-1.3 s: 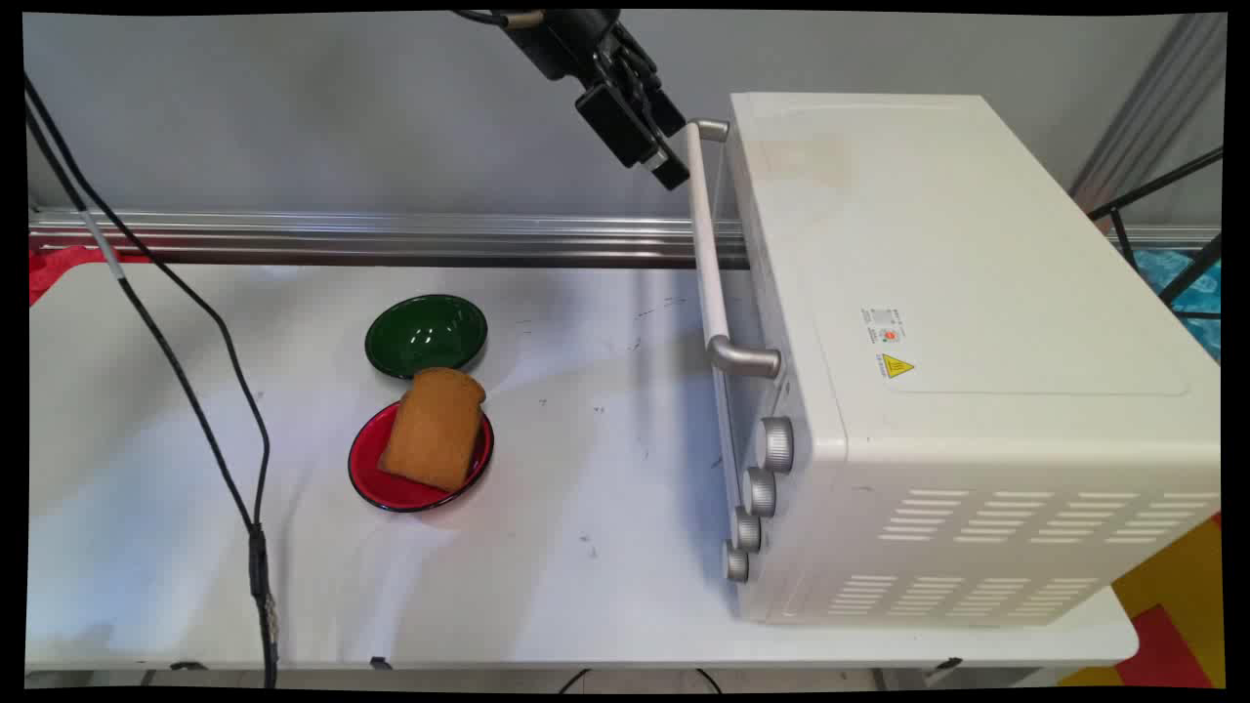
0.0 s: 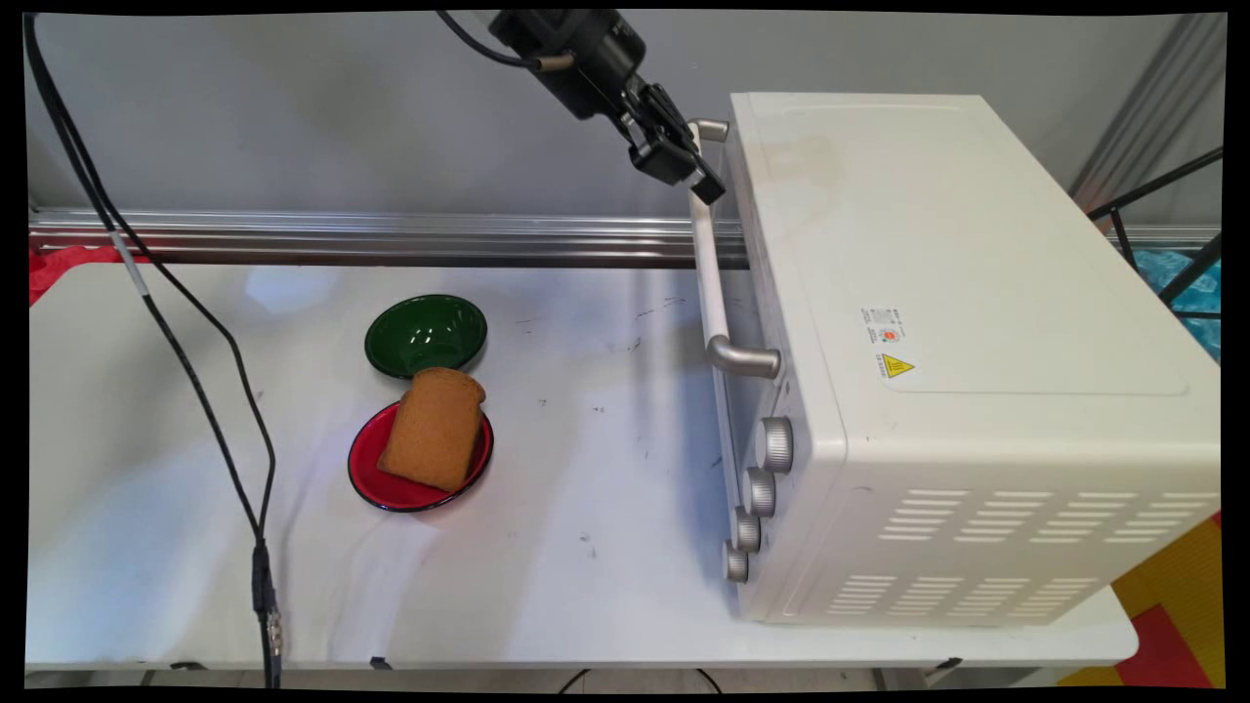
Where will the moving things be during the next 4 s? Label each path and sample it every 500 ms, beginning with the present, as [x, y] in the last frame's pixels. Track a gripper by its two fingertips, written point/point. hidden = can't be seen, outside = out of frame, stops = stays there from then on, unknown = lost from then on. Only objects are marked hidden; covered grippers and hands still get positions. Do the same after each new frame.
white oven door with handle: [732, 305] [732, 305] [732, 305] [727, 305] [699, 311] [671, 321] [644, 333] [624, 350] [612, 363]
black robot gripper: [713, 195]/[699, 162] [724, 206]/[712, 178] [734, 217]/[725, 193] [720, 232]/[713, 210] [684, 248]/[678, 228] [633, 275]/[629, 256] [585, 302]/[584, 282] [552, 324]/[553, 304] [536, 337]/[538, 318]

